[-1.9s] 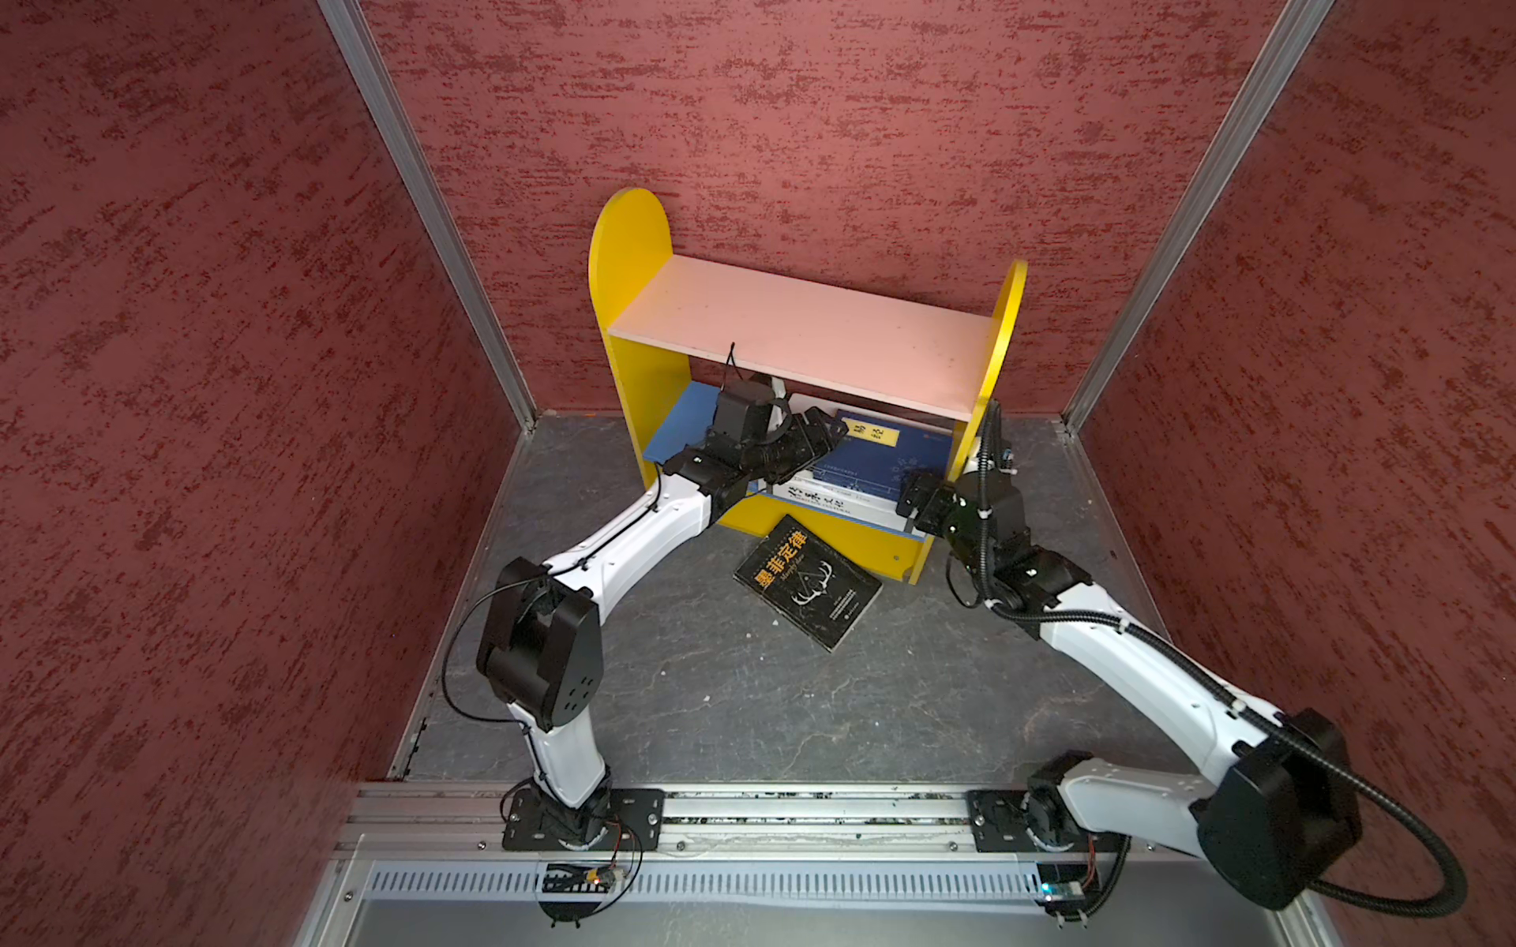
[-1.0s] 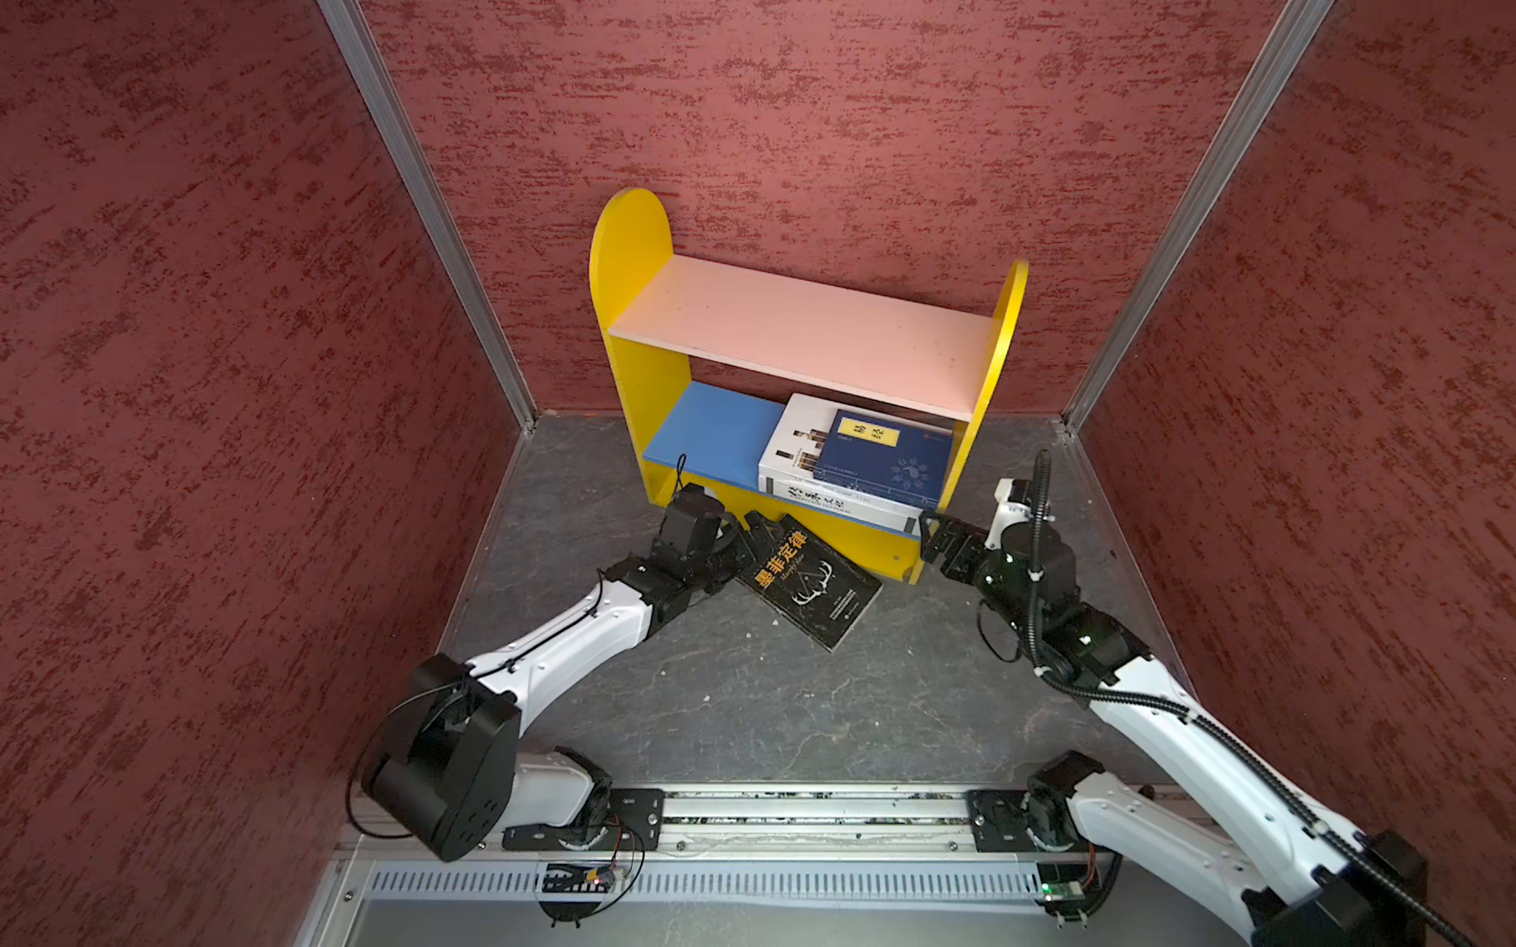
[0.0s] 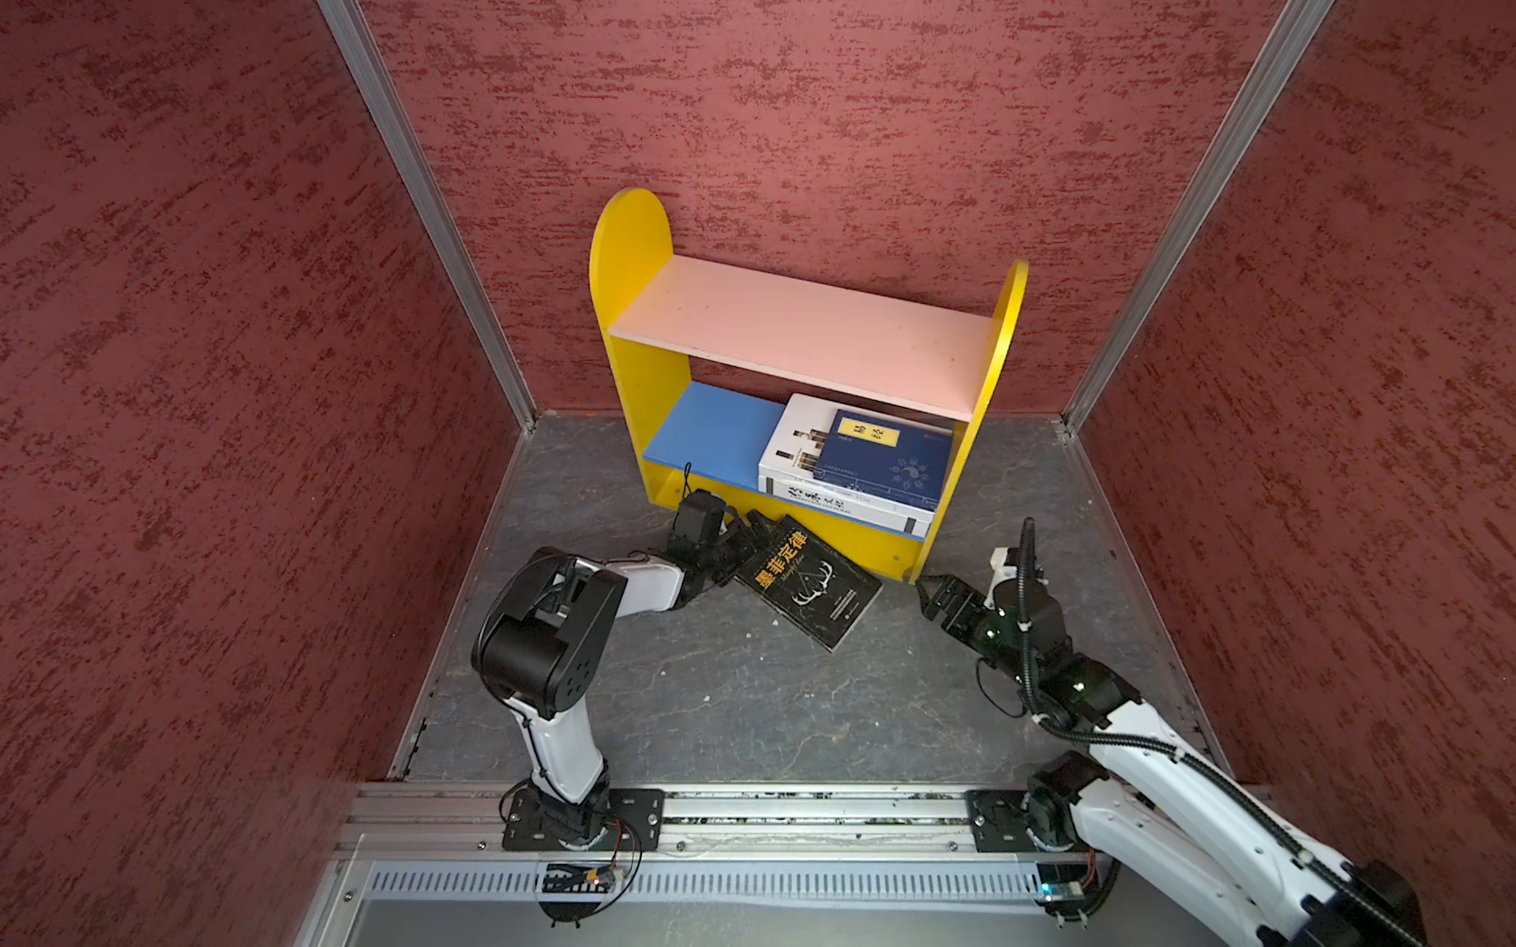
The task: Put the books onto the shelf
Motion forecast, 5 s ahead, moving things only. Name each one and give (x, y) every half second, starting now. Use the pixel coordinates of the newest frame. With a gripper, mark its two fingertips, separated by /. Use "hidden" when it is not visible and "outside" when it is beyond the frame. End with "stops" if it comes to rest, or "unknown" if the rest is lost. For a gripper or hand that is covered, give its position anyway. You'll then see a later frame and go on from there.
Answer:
black book with antlers: (808, 580) (838, 598) (860, 612) (869, 616) (873, 616) (877, 616) (879, 616) (871, 616) (855, 616) stops
robot's left gripper: (746, 557)/(780, 528) (791, 587)/(827, 564) (808, 596)/(845, 574) (785, 611)/(821, 576) (794, 638)/(821, 589) (822, 638)/(840, 585) (822, 640)/(841, 587) (821, 640)/(840, 587) (801, 633)/(823, 582) stops
robot's right gripper: (918, 581)/(958, 607) (887, 585)/(930, 608) (878, 584)/(924, 598) (886, 582)/(933, 592) (876, 586)/(919, 593) (877, 597)/(919, 602) (897, 576)/(941, 586) (883, 585)/(922, 595) (880, 606)/(916, 615) (878, 588)/(908, 602) (875, 591)/(894, 602)

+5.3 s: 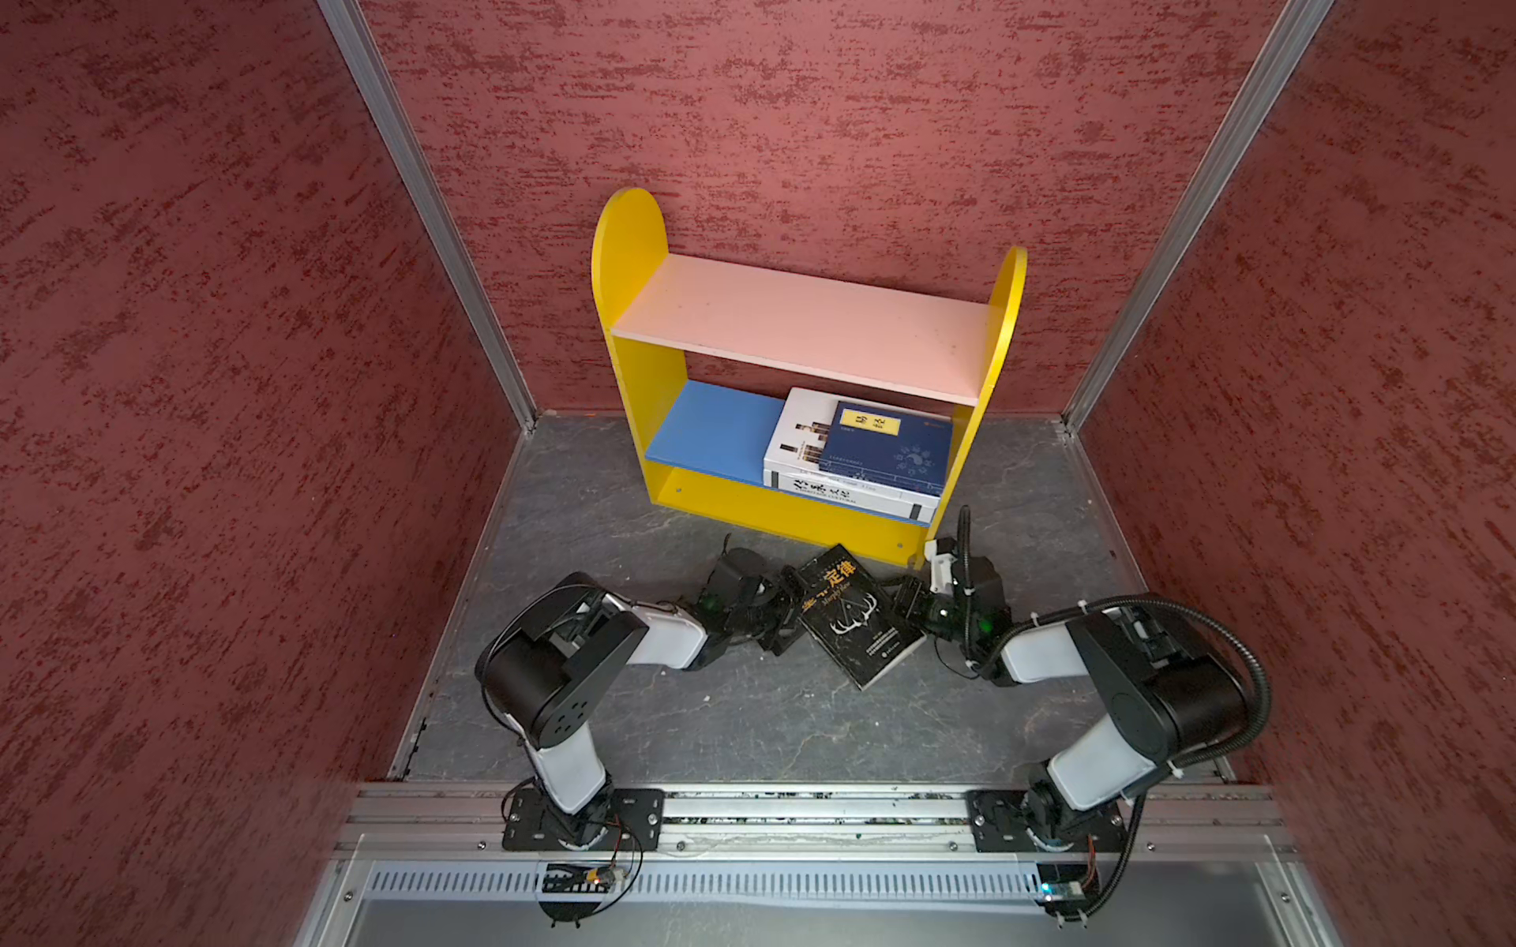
black book with antlers: (853, 616) (850, 592) (846, 593) (848, 598) (850, 602) (830, 588) (779, 504) (752, 352) (799, 272) (851, 301) (896, 308)
robot's left gripper: (807, 625)/(827, 586) (827, 569)/(840, 537) (823, 577)/(837, 553) (825, 582)/(834, 567) (825, 585)/(830, 579) (810, 578)/(815, 573) (739, 494)/(743, 489) (708, 337)/(708, 331) (769, 270)/(773, 263) (825, 297)/(830, 290) (874, 304)/(880, 297)
robot's right gripper: (872, 587)/(889, 597) (857, 599)/(874, 609) (856, 599)/(874, 610) (858, 601)/(877, 614) (859, 602)/(879, 614) (865, 576)/(896, 598) (939, 500)/(971, 527) (979, 428)/(1007, 454) (1000, 369)/(1037, 392) (990, 343)/(1042, 362) (996, 324)/(1056, 342)

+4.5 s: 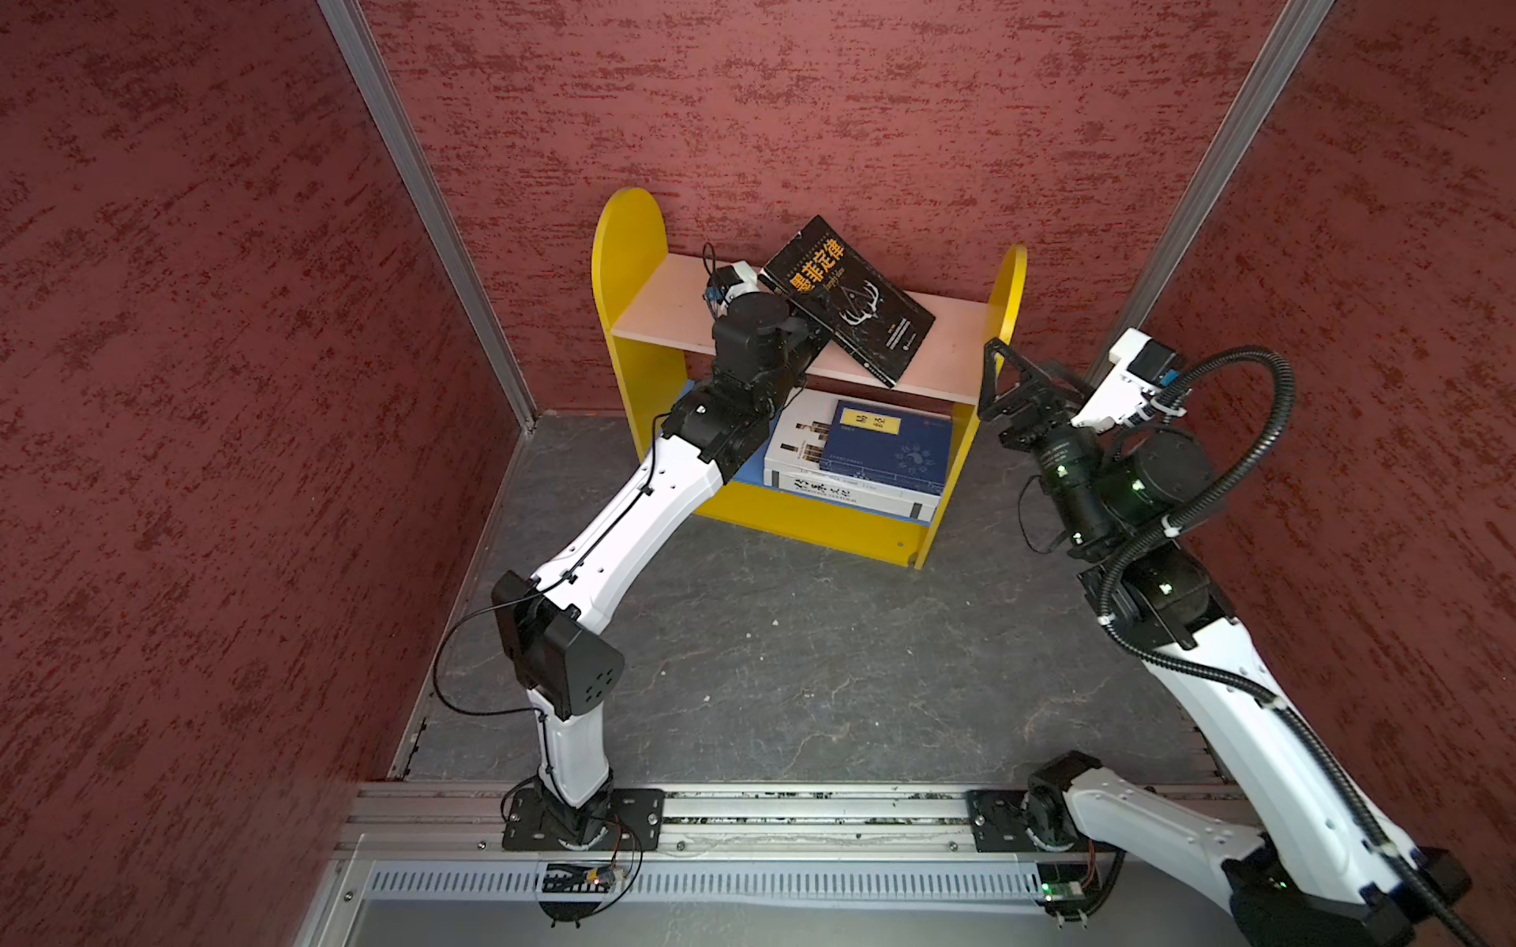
black book with antlers: (848, 301) (893, 307) (910, 318) (898, 334) (883, 340) (880, 341) (893, 341) stops
robot's left gripper: (821, 298)/(827, 291) (871, 304)/(877, 297) (882, 318)/(896, 300) (873, 344)/(909, 320) (780, 370)/(822, 345) (760, 350)/(801, 334) (796, 338)/(837, 329) (821, 336)/(861, 329) (822, 333)/(862, 325) (794, 328)/(844, 315) (676, 385)/(727, 369)
robot's right gripper: (992, 343)/(1043, 362) (996, 325)/(1055, 343) (960, 328)/(1021, 346) (962, 328)/(1024, 348) (960, 338)/(1021, 357) (947, 348)/(1008, 365) (938, 353)/(998, 366) (959, 358)/(1023, 366) (954, 359)/(1012, 373) (948, 361)/(1004, 375) (1024, 370)/(1090, 391)

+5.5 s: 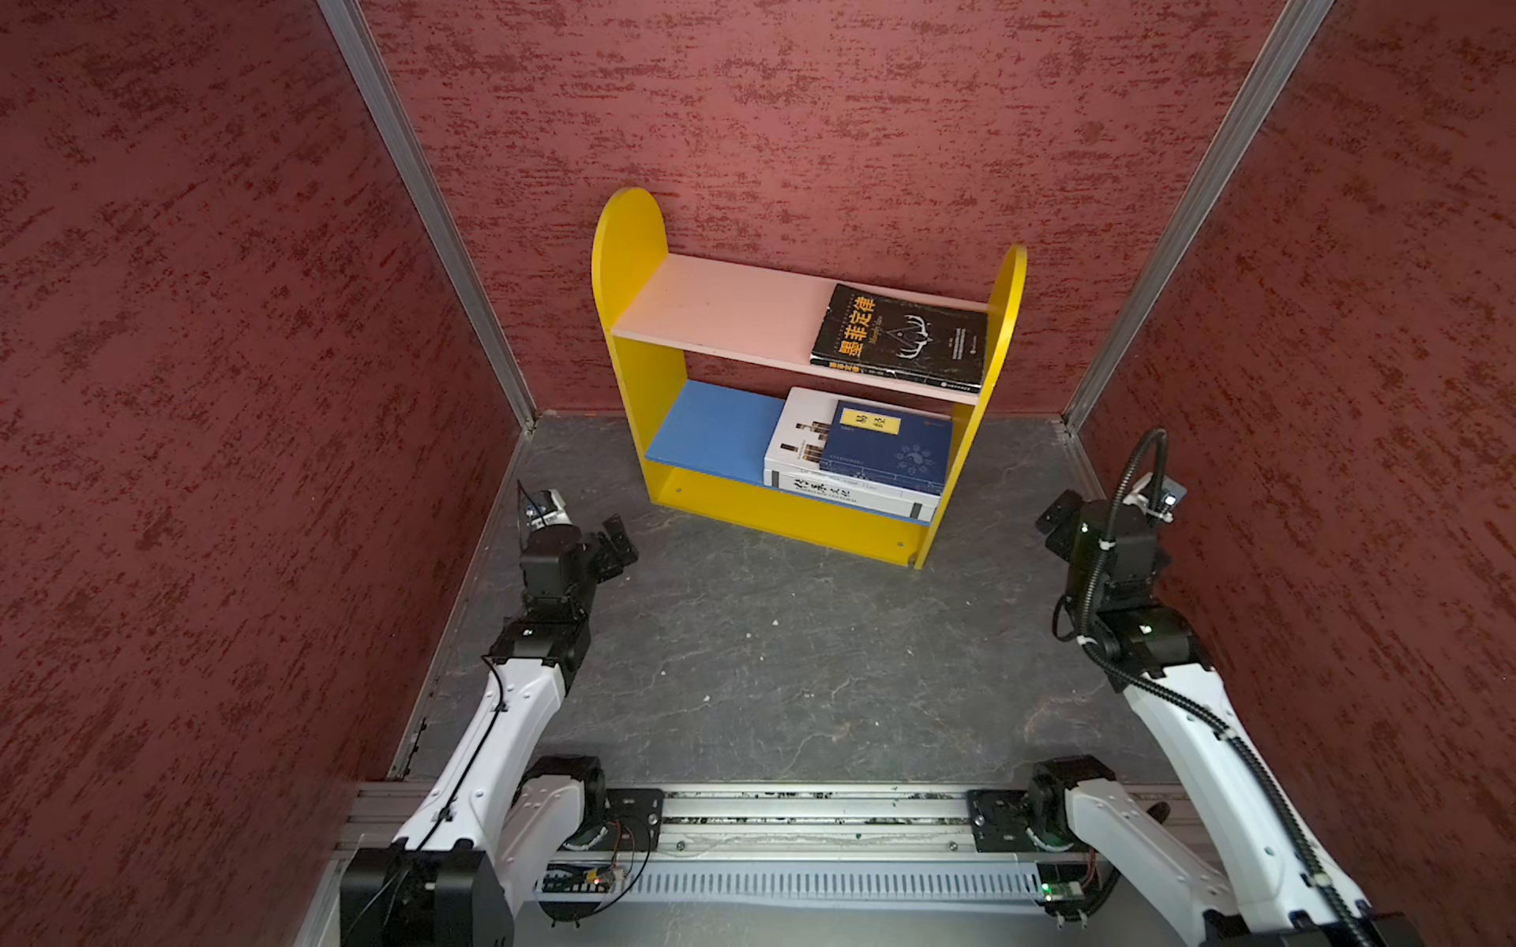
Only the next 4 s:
robot's right gripper: (1071, 495)/(1134, 536) (1057, 537)/(1114, 580) (1040, 540)/(1096, 578) (1018, 536)/(1077, 559) (1007, 525)/(1066, 543) stops

